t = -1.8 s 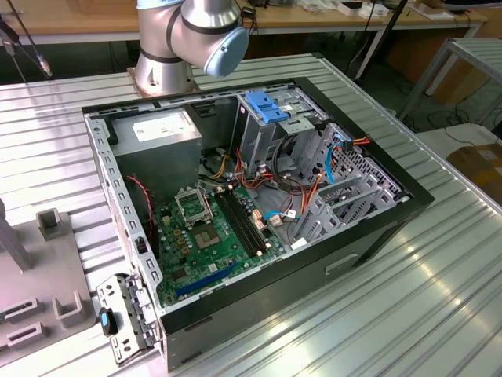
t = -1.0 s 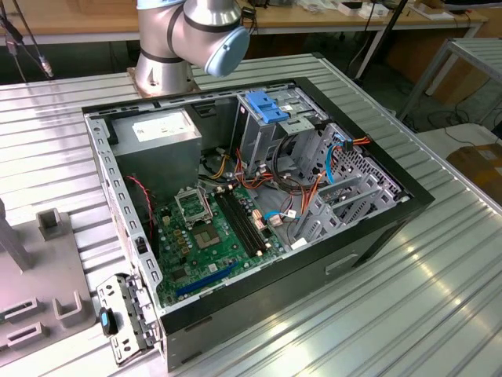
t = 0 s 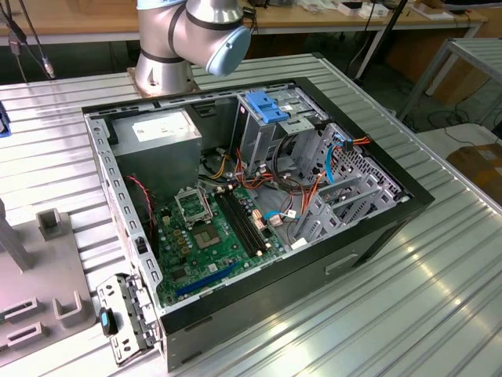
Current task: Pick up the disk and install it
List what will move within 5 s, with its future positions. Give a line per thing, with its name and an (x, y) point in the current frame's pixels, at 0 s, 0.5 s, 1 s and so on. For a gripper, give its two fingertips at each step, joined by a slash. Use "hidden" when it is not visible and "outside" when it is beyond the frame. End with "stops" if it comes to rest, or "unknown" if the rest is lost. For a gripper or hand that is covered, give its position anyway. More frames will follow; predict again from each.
hard disk in blue caddy: (2, 118) (6, 94) (11, 77) (17, 69) (27, 66) (39, 63) (54, 62) (69, 60) (82, 59) (96, 58) (109, 57)
gripper: outside outside outside outside outside outside (6, 20)/(9, 34) (25, 20)/(28, 34) (43, 19)/(47, 33) (61, 19)/(66, 32) (77, 18)/(82, 31)

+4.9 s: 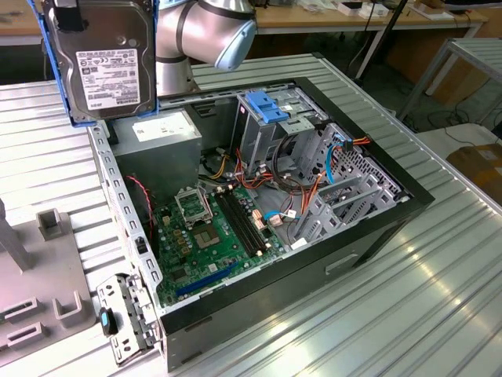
hard disk in blue caddy: (106, 57) (123, 57) (139, 56) (154, 55) (174, 54) (191, 53) (192, 53) (192, 53) (193, 54) (197, 59) (205, 69)
gripper: (74, 18)/(79, 31) (92, 18)/(98, 30) (109, 17)/(115, 30) (126, 17)/(133, 29) (149, 17)/(157, 28) (166, 17)/(174, 28) (166, 16)/(174, 28) (166, 16)/(174, 28) (167, 17)/(175, 28) (172, 24)/(180, 36) (178, 31)/(187, 44)

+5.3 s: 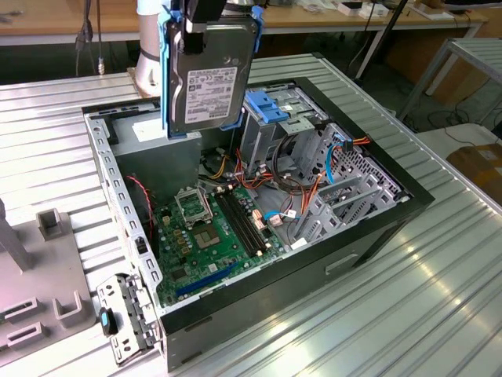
hard disk in blue caddy: (210, 75) (221, 81) (234, 84) (253, 83) (272, 81) (283, 88) (293, 95) (302, 103) (310, 111) (319, 118) (328, 125)
gripper: (183, 38)/(192, 51) (191, 47)/(201, 60) (210, 49)/(221, 62) (239, 48)/(249, 61) (257, 49)/(268, 61) (269, 57)/(281, 69) (277, 64)/(290, 76) (288, 72)/(300, 85) (299, 83)/(313, 97) (308, 89)/(322, 104) (317, 95)/(332, 109)

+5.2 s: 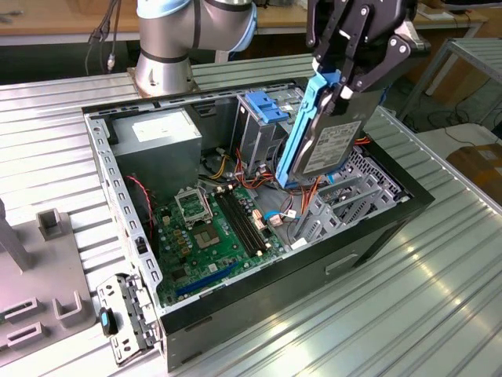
hard disk in blue caddy: (331, 128) (342, 129) (353, 131) (364, 132) (369, 134) (369, 136) (368, 139) (367, 143) (366, 147) (365, 151) (365, 153)
gripper: (323, 96)/(338, 110) (341, 95)/(356, 109) (352, 97)/(367, 111) (365, 98)/(380, 111) (368, 105)/(383, 119) (369, 107)/(384, 120) (368, 110)/(383, 124) (366, 115)/(381, 129) (367, 120)/(381, 133) (366, 123)/(380, 137) (366, 125)/(380, 139)

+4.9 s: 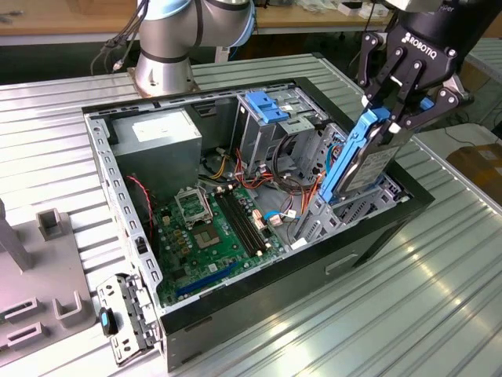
hard disk in blue caddy: (365, 153) (364, 154) (364, 155) (364, 155) (364, 155) (363, 156) (362, 157) (362, 158) (361, 159) (360, 161) (358, 165)
gripper: (366, 125)/(380, 139) (365, 126)/(379, 140) (365, 127)/(379, 141) (365, 127)/(379, 141) (365, 127)/(379, 141) (364, 129)/(379, 142) (363, 130)/(377, 144) (362, 132)/(376, 145) (361, 133)/(375, 147) (360, 135)/(374, 149) (358, 139)/(372, 153)

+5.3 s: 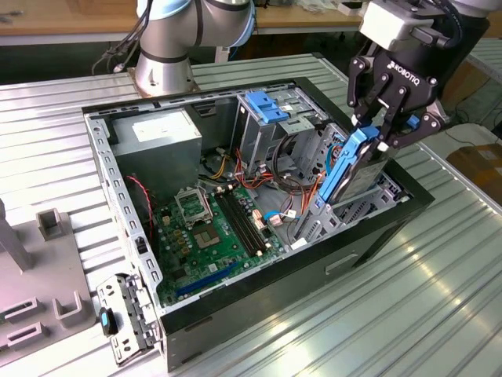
hard disk in blue caddy: (357, 167) (355, 170) (354, 172) (353, 174) (351, 177) (350, 179) (349, 180) (348, 182) (347, 184) stops
gripper: (356, 142)/(370, 155) (354, 146)/(367, 159) (353, 147)/(366, 161) (351, 150)/(365, 163) (350, 152)/(363, 166) (348, 155)/(361, 168) (347, 157)/(360, 170) (346, 159)/(359, 172) (345, 160)/(358, 174) (344, 162)/(357, 175) (343, 164)/(355, 177)

